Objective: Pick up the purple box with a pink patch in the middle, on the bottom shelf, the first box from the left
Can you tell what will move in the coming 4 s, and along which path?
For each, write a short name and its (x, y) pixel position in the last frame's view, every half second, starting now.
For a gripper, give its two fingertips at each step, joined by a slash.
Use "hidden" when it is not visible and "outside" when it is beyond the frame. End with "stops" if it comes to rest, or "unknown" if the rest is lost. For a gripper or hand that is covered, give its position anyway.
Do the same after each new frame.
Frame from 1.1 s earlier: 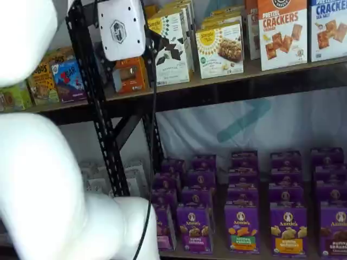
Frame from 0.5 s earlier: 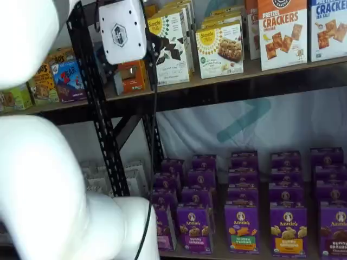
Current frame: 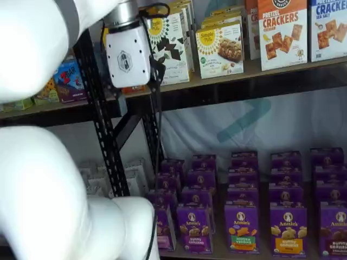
gripper: (124, 111)/(154, 109) (134, 135)/(162, 134) (141, 164)/(168, 164) (152, 193)/(177, 192) (158, 214)/(182, 212) (162, 227)/(185, 227) (161, 240)/(184, 241) (160, 234)/(181, 237) (160, 227)/(180, 228)

